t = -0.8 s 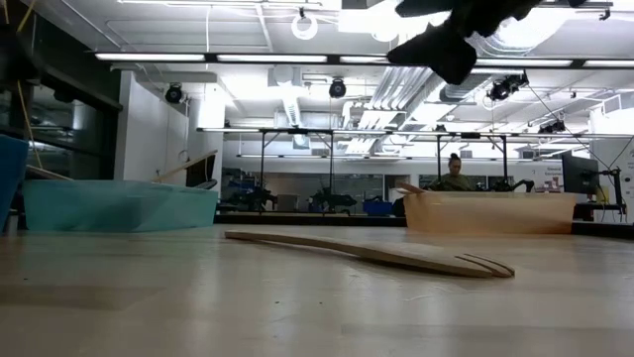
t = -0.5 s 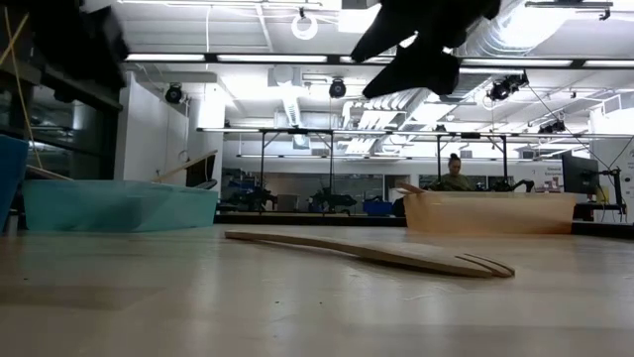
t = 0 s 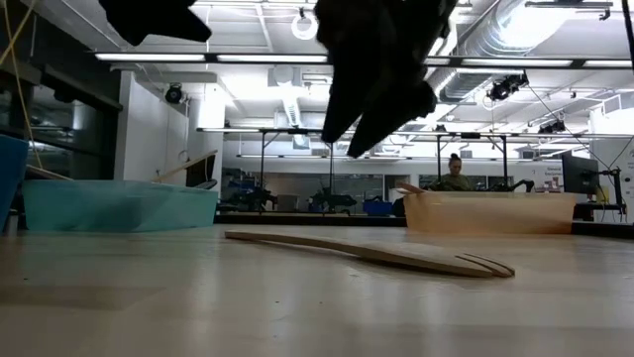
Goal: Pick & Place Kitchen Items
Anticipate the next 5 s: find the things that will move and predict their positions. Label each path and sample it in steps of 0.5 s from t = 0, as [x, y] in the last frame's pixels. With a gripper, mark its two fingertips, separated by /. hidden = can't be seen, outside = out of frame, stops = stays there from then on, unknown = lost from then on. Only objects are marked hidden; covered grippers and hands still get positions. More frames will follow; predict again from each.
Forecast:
wooden fork: [381, 254] [381, 254] [381, 254] [381, 254] [376, 249] [410, 218] [458, 140] [485, 123] [507, 129] [503, 149] [484, 154]
robot's left gripper: [208, 37]/[195, 4] [211, 37]/[203, 5] [210, 39]/[202, 7] [207, 45]/[199, 13] [206, 45]/[198, 13] [203, 47]/[194, 14] [201, 56]/[192, 25] [227, 55]/[227, 30] [299, 85]/[305, 72] [280, 99]/[281, 89] [238, 104]/[236, 93]
robot's right gripper: [332, 139]/[355, 154] [315, 205]/[343, 205] [312, 236]/[342, 232] [320, 272]/[348, 262] [348, 279]/[354, 275] [388, 226]/[391, 223] [427, 146]/[428, 141] [460, 134]/[459, 128] [486, 135]/[485, 130] [485, 151]/[485, 146] [464, 151]/[466, 146]

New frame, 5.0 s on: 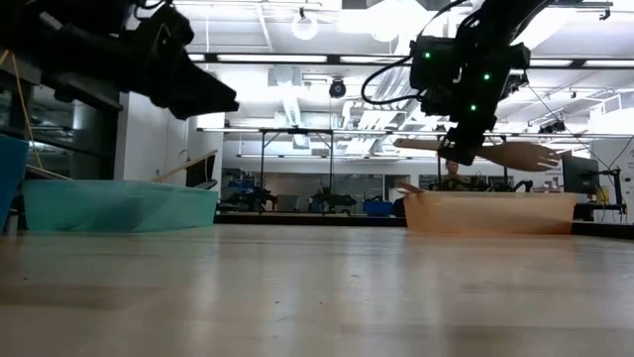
wooden fork: [484, 154] [479, 167] [478, 173] [473, 169] [478, 185] [479, 201] stops
robot's left gripper: [238, 104]/[236, 93] [212, 101]/[204, 89] [207, 98]/[195, 85] [206, 102]/[194, 90] [204, 106]/[191, 93] [204, 107]/[191, 94] [204, 107]/[191, 94] [200, 111]/[187, 97] [203, 111]/[199, 102] [195, 113]/[195, 105] [177, 122]/[177, 111]
robot's right gripper: [464, 151]/[466, 146] [458, 162]/[461, 157] [455, 172]/[457, 166] [453, 172]/[454, 166] [464, 188]/[465, 183] [473, 201]/[473, 193] [473, 192]/[474, 185] [468, 159]/[472, 159] [474, 106]/[473, 111] [483, 98]/[482, 99] [492, 87]/[492, 87]

